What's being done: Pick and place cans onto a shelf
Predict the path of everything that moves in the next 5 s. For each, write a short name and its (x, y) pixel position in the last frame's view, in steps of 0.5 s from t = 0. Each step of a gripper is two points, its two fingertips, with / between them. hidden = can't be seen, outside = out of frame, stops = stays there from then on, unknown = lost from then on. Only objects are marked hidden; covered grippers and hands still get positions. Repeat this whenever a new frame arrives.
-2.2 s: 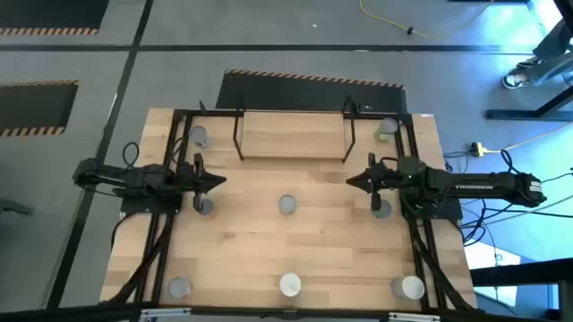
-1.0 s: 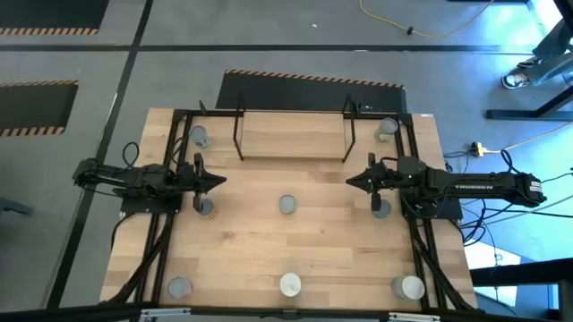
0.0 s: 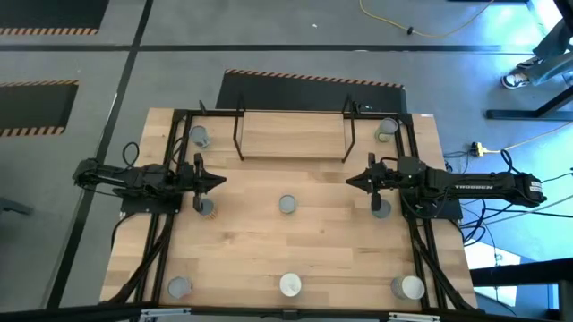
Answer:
robot's left gripper: (227, 180)/(227, 180) (221, 174)/(221, 174) (205, 156)/(205, 156) (201, 159)/(201, 159) (199, 162)/(199, 162) (199, 161)/(200, 162) (193, 154)/(197, 155) (194, 140)/(200, 140) (199, 130)/(204, 128) (201, 128)/(206, 127) (203, 132)/(208, 131)
robot's right gripper: (346, 182)/(346, 181) (346, 182)/(346, 181) (346, 182)/(346, 181) (346, 176)/(346, 175) (346, 175)/(346, 174) (346, 174)/(346, 173) (348, 165)/(348, 164) (360, 145)/(360, 144) (365, 135)/(365, 134) stops

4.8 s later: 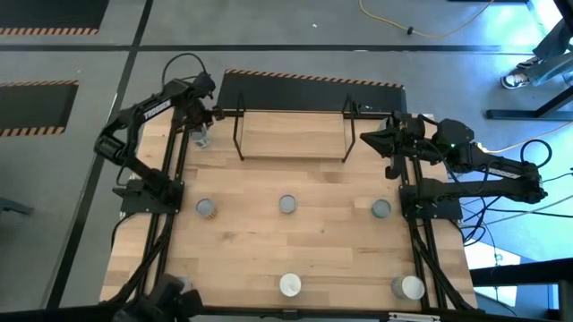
silver can with pale label: (200, 137) (200, 137) (199, 137) (198, 138) (193, 139) (209, 106) (244, 87) (254, 98) (262, 108) (259, 112) (257, 116)
robot's left gripper: (203, 131)/(208, 129) (204, 134)/(208, 133) (205, 135)/(206, 135) (204, 135)/(204, 135) (198, 134)/(198, 134) (205, 102)/(205, 102) (242, 88)/(242, 88) (261, 101)/(261, 102) (265, 111)/(265, 111) (265, 114)/(265, 114) (260, 115)/(260, 115)

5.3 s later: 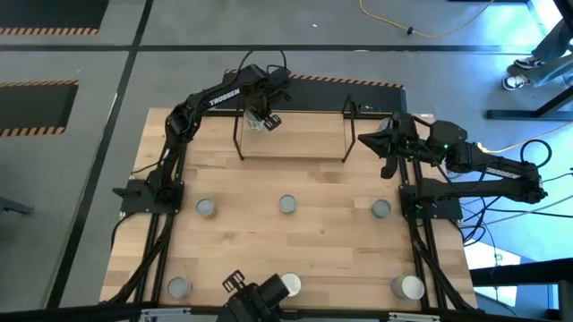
robot's left gripper: (261, 118)/(261, 118) (262, 117)/(262, 118) (262, 116)/(265, 119) (260, 112)/(263, 115) (270, 105)/(272, 109) (266, 107)/(267, 112) (248, 115)/(248, 119) (235, 117)/(235, 122) (234, 120)/(234, 125) (234, 115)/(234, 120) (231, 103)/(233, 108)
robot's right gripper: (358, 137)/(358, 136) (358, 137)/(358, 136) (358, 137)/(358, 136) (358, 137)/(358, 136) (378, 128)/(378, 127) (390, 125)/(391, 125) (393, 127)/(394, 126) (388, 126)/(394, 124) (385, 121)/(392, 121) (378, 119)/(385, 120) (379, 128)/(385, 128)

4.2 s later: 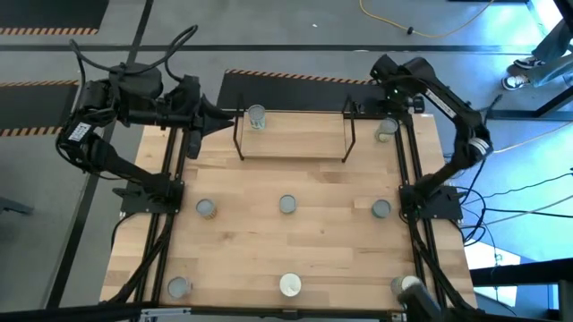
can with green label: (386, 130) (386, 130) (386, 130) (386, 130) (387, 122) (389, 101) (374, 84) (336, 82) (306, 86) (291, 103) (288, 111)
robot's left gripper: (234, 117)/(234, 123) (233, 110)/(234, 115) (231, 102)/(233, 107) (231, 102)/(233, 107) (231, 102)/(233, 107) (231, 102)/(233, 107) (231, 101)/(233, 106) (229, 95)/(231, 100) stops
robot's right gripper: (384, 118)/(391, 118) (376, 125)/(382, 125) (378, 130)/(384, 130) (380, 131)/(381, 131) (381, 121)/(381, 121) (381, 102)/(381, 102) (372, 78)/(373, 78) (339, 81)/(339, 81) (312, 88)/(312, 88) (295, 109)/(295, 109) (290, 121)/(290, 120)

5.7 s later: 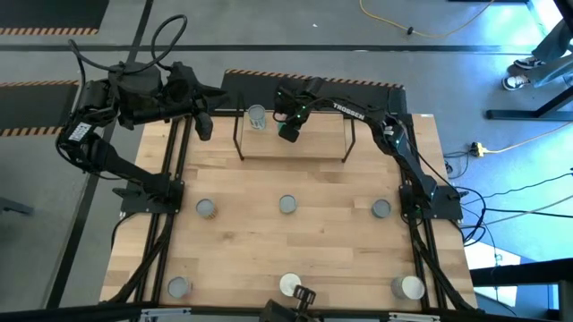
robot's left gripper: (227, 91)/(229, 96) (227, 92)/(230, 96) (227, 92)/(229, 96) (227, 92)/(229, 96) (227, 92)/(229, 96) (227, 92)/(229, 96) (227, 92)/(230, 97) (240, 96)/(242, 99) (277, 90)/(277, 90) (288, 129)/(288, 129) (296, 141)/(296, 141)
robot's right gripper: (290, 126)/(290, 125) (289, 126)/(289, 125) (287, 129)/(287, 128) (287, 128)/(287, 127) (288, 130)/(289, 129) (287, 130)/(289, 127) (281, 130)/(283, 126) (291, 99)/(291, 98) (316, 81)/(316, 81) (328, 77)/(328, 76) (330, 73)/(330, 73)

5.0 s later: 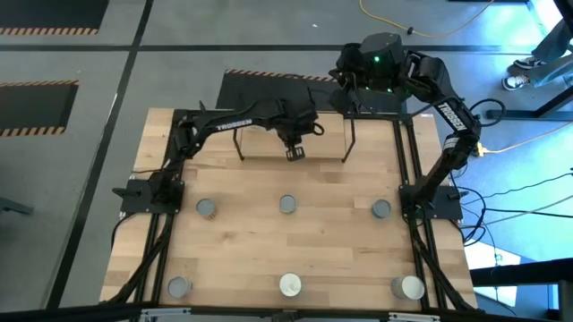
robot's left gripper: (296, 141)/(296, 141) (289, 132)/(289, 132) (287, 127)/(287, 127) (283, 120)/(283, 120) (284, 121)/(284, 121) (265, 112)/(265, 112) (245, 132)/(245, 133) (243, 138)/(244, 141) (245, 166)/(244, 171) (260, 190)/(258, 195) (277, 226)/(276, 231)
robot's right gripper: (330, 73)/(330, 73) (330, 73)/(331, 73) (330, 73)/(331, 73) (330, 73)/(330, 73) (331, 75)/(331, 75) (350, 93)/(350, 93) (345, 107)/(345, 106) (344, 110)/(346, 104) (341, 120)/(342, 112) (339, 127)/(339, 119) (357, 99)/(361, 91)

